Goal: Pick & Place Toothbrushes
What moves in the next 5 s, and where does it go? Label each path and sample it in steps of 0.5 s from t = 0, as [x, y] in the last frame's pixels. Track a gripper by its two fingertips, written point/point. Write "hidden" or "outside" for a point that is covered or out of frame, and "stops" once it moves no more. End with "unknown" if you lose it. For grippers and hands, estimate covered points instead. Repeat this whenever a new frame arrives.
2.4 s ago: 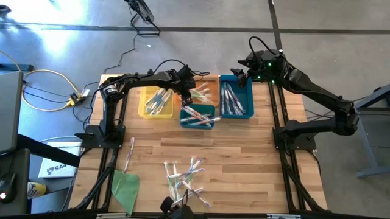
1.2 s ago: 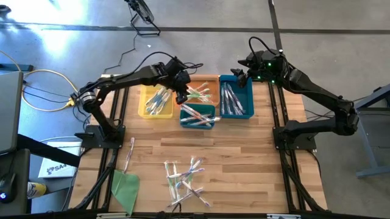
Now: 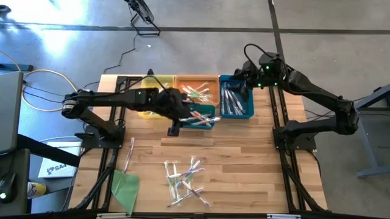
robot's left gripper: [193, 117]/[192, 124] [182, 114]/[181, 122] [170, 119]/[170, 127] stops
robot's right gripper: [226, 87]/[229, 79] [222, 104]/[223, 94] [209, 120]/[209, 109] [200, 140]/[201, 129] [205, 161]/[203, 150] [201, 172]/[198, 161] [197, 179]/[196, 168] [202, 174]/[201, 163] [202, 176]/[201, 165] [201, 178]/[200, 167] [200, 176]/[199, 169]

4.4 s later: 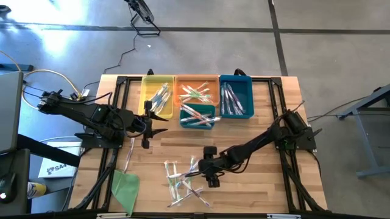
purple wrapped toothbrush: [186, 173] [186, 173] [186, 173] [187, 174] [187, 173] [190, 152] [196, 127] [211, 105] [223, 90] [229, 94] [232, 98]
robot's left gripper: [169, 121]/[168, 129] [168, 121]/[168, 129] [168, 121]/[168, 129] [168, 121]/[168, 129] [168, 121]/[168, 129] [168, 122]/[168, 129] [169, 121]/[168, 129] [166, 110]/[168, 117] [159, 95]/[161, 102] [160, 85]/[162, 92] [158, 78]/[161, 85]
robot's right gripper: [202, 176]/[201, 165] [200, 177]/[199, 169] [199, 174]/[199, 169] [199, 174]/[199, 172] [200, 174]/[200, 172] [200, 157]/[200, 155] [207, 133]/[208, 132] [221, 113]/[222, 111] [228, 97]/[230, 96] [235, 102]/[237, 101] [241, 103]/[243, 103]

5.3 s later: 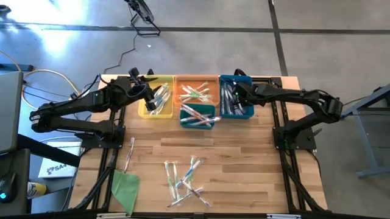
robot's left gripper: [158, 78]/[161, 85] [158, 78]/[161, 85] [158, 79]/[161, 86] [158, 79]/[161, 85] [158, 79]/[161, 86] [158, 79]/[161, 86] [159, 79]/[161, 86] [166, 91]/[167, 98] [169, 106]/[169, 109] [173, 123]/[172, 126] [179, 135]/[178, 138]
robot's right gripper: [243, 101]/[245, 100] [245, 101]/[247, 100] [243, 101]/[248, 100] [239, 101]/[243, 100] [226, 87]/[227, 86] [218, 94]/[218, 93] [216, 100]/[216, 99] [215, 108]/[215, 108] [215, 111]/[215, 111] [215, 109]/[215, 108] [215, 114]/[215, 113]

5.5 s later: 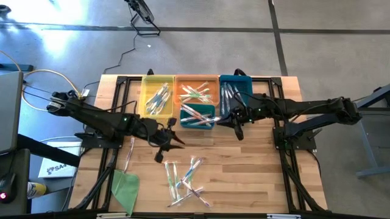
green wrapped toothbrush: [177, 182] [177, 182] [177, 182] [177, 182] [177, 182] [177, 180] [179, 173] [181, 166] [182, 160] hidden hidden
green wrapped toothbrush: [190, 176] [190, 176] [190, 176] [190, 176] [190, 176] [191, 174] [193, 166] [195, 158] [197, 151] stops
blue wrapped toothbrush: [189, 173] [189, 173] [189, 173] [189, 173] [189, 173] [189, 172] [191, 164] [192, 156] [194, 150] stops
purple wrapped toothbrush: [196, 193] [196, 193] [196, 193] [196, 193] [196, 193] [197, 192] [199, 188] [202, 183] [204, 178] stops
purple wrapped toothbrush: [185, 197] [185, 197] [185, 197] [185, 197] [185, 197] [186, 195] [191, 186] [196, 177] [200, 169] stops
robot's left gripper: [186, 145]/[184, 148] [180, 164]/[179, 167] [189, 178]/[188, 181] [191, 193]/[190, 196] [185, 205]/[184, 208] [184, 205]/[185, 208] [187, 199]/[188, 202] [196, 185]/[196, 188] [202, 173]/[202, 176] [203, 174]/[203, 177] [206, 173]/[205, 176]
robot's right gripper: [217, 123]/[217, 123] [218, 128]/[218, 128] [218, 128]/[218, 128] [219, 129]/[219, 129] [220, 130]/[220, 129] [220, 128]/[220, 128] [220, 129]/[220, 128] [220, 129]/[220, 128] stops

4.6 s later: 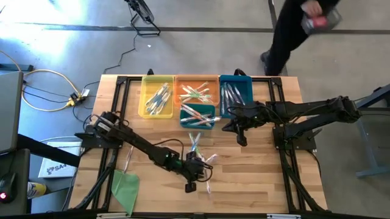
robot's left gripper: [204, 174]/[204, 177] [206, 172]/[206, 175] [208, 159]/[208, 162] [199, 145]/[198, 148] [196, 132]/[195, 136] [192, 125]/[191, 128] [186, 125]/[185, 128] [189, 123]/[188, 126] [180, 119]/[179, 122] [166, 111]/[165, 114] [167, 117]/[166, 119]
robot's right gripper: [222, 130]/[222, 130] [223, 130]/[223, 130] [223, 130]/[223, 130] [223, 130]/[223, 130] [221, 127]/[221, 127] [214, 125]/[214, 125] [207, 126]/[207, 126] [208, 125]/[208, 125] [207, 121]/[207, 121] [207, 116]/[207, 116] [207, 116]/[207, 116]

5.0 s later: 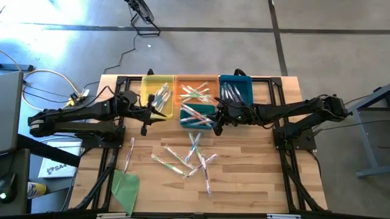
robot's left gripper: [167, 117]/[166, 119] [160, 104]/[160, 107] [157, 104]/[157, 106] [157, 103]/[157, 106] [157, 101]/[157, 104] stops
robot's right gripper: [207, 116]/[207, 116] [206, 113]/[207, 113] [209, 111]/[209, 111] [208, 113]/[208, 113] [202, 121]/[202, 121] [198, 122]/[198, 122] [196, 120]/[196, 119] [193, 141]/[194, 141] [200, 161]/[200, 161] [204, 167]/[204, 167] [206, 166]/[210, 164]

